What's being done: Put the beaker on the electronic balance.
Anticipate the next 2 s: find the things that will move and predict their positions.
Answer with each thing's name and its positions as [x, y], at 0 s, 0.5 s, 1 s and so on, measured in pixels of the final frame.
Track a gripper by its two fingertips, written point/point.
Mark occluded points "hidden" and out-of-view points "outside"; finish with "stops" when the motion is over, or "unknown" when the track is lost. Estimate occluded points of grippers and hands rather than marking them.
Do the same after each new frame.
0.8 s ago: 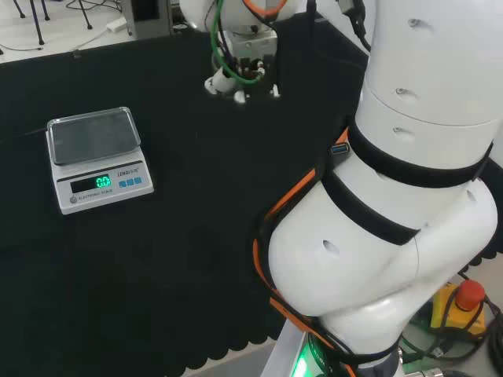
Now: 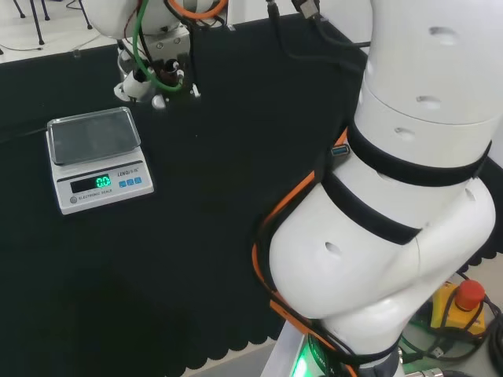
clear glass beaker: [141, 90] [122, 98] [103, 106] [79, 97] [93, 134]
robot gripper: [121, 94]/[153, 89] [102, 103]/[134, 97] [83, 111]/[115, 104] [61, 102]/[92, 97] [75, 133]/[106, 126]

